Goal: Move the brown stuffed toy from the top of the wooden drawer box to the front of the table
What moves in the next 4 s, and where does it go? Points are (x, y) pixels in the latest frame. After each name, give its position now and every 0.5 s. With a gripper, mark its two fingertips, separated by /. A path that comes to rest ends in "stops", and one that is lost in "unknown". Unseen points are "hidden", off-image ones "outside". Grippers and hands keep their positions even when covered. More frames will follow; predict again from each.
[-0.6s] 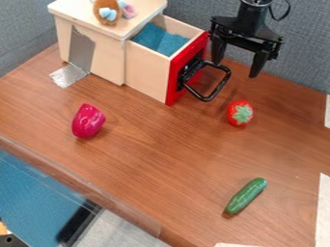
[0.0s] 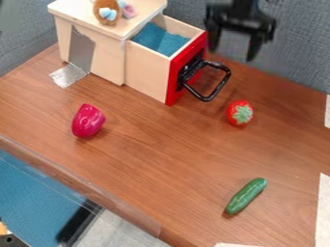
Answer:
brown stuffed toy: (111, 9) (111, 9) (111, 9) (111, 9) (107, 7) (107, 7) (103, 7) (128, 79) (148, 146)
black robot gripper: (211, 52)/(249, 61) outside outside outside (89, 6)/(125, 13) (91, 14)/(119, 19) (88, 10)/(114, 16) (114, 82)/(140, 92) (133, 147)/(159, 160)

